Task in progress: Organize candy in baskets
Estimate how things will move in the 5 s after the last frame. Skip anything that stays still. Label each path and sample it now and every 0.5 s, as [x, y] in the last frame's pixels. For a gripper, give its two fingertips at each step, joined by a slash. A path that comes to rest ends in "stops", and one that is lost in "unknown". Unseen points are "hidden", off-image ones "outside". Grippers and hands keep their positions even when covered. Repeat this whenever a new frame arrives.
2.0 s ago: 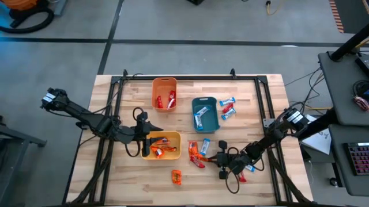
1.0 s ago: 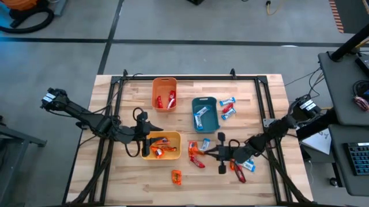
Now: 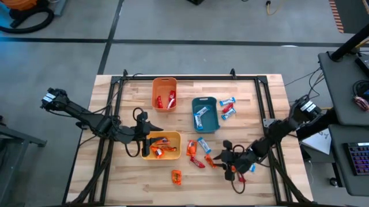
orange candy packet: [210, 162] [210, 162] [209, 162] [204, 158] [191, 149] [177, 145] [170, 145] [170, 145] stops
robot's right gripper: [213, 165]/[213, 160] [211, 167]/[212, 160] [212, 165]/[212, 163] [209, 162]/[209, 160] [192, 150]/[192, 149] [178, 146]/[178, 144] [174, 148]/[174, 145] [173, 149]/[174, 144] [182, 149]/[183, 143] [200, 159]/[201, 153] [208, 154]/[210, 149]

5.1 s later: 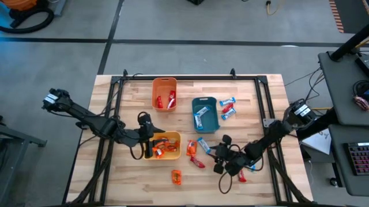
blue and white candy bar: [204, 145] [204, 145] [204, 145] [204, 146] [205, 146] [205, 146] [205, 145] [204, 145] [202, 145] [201, 135] [203, 119]
robot's right gripper: [208, 154]/[209, 149] [206, 151]/[208, 147] [205, 150]/[208, 145] [204, 153]/[206, 148] [205, 153]/[206, 150] [204, 157]/[206, 149] [203, 154]/[205, 144] [204, 151]/[205, 147] [203, 153]/[203, 153] [202, 138]/[202, 138] [204, 119]/[204, 119]

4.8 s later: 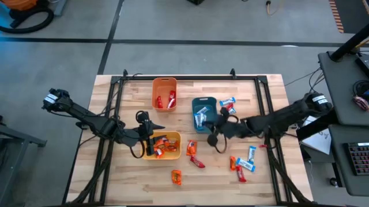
blue and white candy bar: [202, 120] [204, 119] [205, 120] [205, 123] [205, 126] stops
robot's right gripper: [203, 123]/[203, 123] [204, 118]/[204, 118] [204, 120]/[206, 117] [207, 118]/[212, 113] [227, 111]/[232, 107] [236, 108]/[241, 105] [230, 103]/[235, 101] [229, 105]/[233, 103] [227, 107]/[232, 106] [229, 106]/[230, 106] [228, 103]/[228, 103]

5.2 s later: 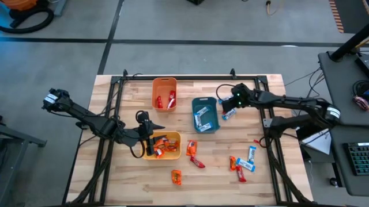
red candy bar: [228, 108] [228, 108] [228, 109] [227, 110] [227, 109] [227, 106] [219, 112] [208, 138] [202, 142] stops
robot's left gripper: [165, 128]/[166, 134] [165, 128]/[166, 135] [165, 128]/[166, 135] [166, 129]/[167, 135] [166, 129]/[167, 136] [170, 135]/[171, 142] [181, 147]/[179, 154] [189, 138]/[189, 147] [195, 135]/[195, 146] [197, 133]/[197, 142] [197, 138]/[197, 138]
robot's right gripper: [227, 101]/[227, 101] [231, 105]/[231, 105] [227, 104]/[229, 103] [224, 105]/[231, 103] [225, 106]/[229, 105] [227, 100]/[228, 99] [215, 109]/[215, 109] [201, 136]/[201, 135] [196, 139]/[196, 138] stops

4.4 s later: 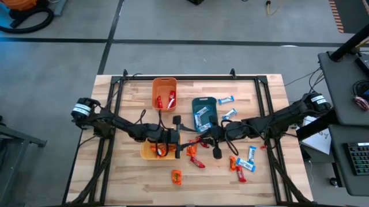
red candy bar: [202, 142] [202, 142] [202, 143] [187, 128] [172, 113] [167, 107] [163, 101] stops
robot's left gripper: [197, 132]/[197, 143] [197, 138]/[197, 139] [197, 139]/[197, 139] [194, 142]/[194, 142] [172, 112]/[172, 112] [164, 94]/[164, 94] [162, 92]/[162, 93] [162, 90]/[164, 95] [169, 108]/[170, 113] [172, 127]/[173, 133] [172, 127]/[173, 133]
robot's right gripper: [197, 140]/[196, 139] [196, 140]/[196, 139] [197, 143]/[196, 138] [198, 146]/[197, 138] [198, 145]/[198, 136] [198, 142]/[198, 135] [198, 142]/[198, 135] [200, 143]/[202, 137] [209, 151]/[212, 146] [227, 153]/[232, 149] [231, 165]/[236, 160]

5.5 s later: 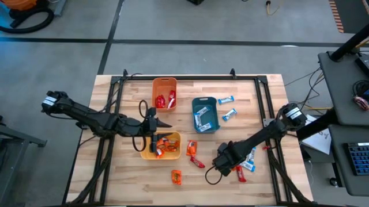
orange candy packet: [233, 163] [233, 163] hidden [178, 155] [170, 148] [164, 144] stops
robot's left gripper: [172, 127]/[172, 133] [170, 128]/[171, 134] [167, 132]/[168, 137] [160, 139]/[161, 144] [154, 148]/[154, 154] [153, 148]/[153, 154] [153, 147]/[153, 152] [154, 145]/[155, 151] [157, 145]/[157, 151] [161, 148]/[161, 154] [164, 149]/[164, 155]
robot's right gripper: [232, 163]/[234, 161] [228, 161]/[229, 161] [201, 155]/[201, 155] [176, 148]/[176, 148] [168, 141]/[168, 141] [164, 143]/[164, 143] [165, 145]/[166, 140] [178, 157]/[178, 150] [198, 168]/[199, 161] [201, 166]/[202, 160] [202, 164]/[202, 164]

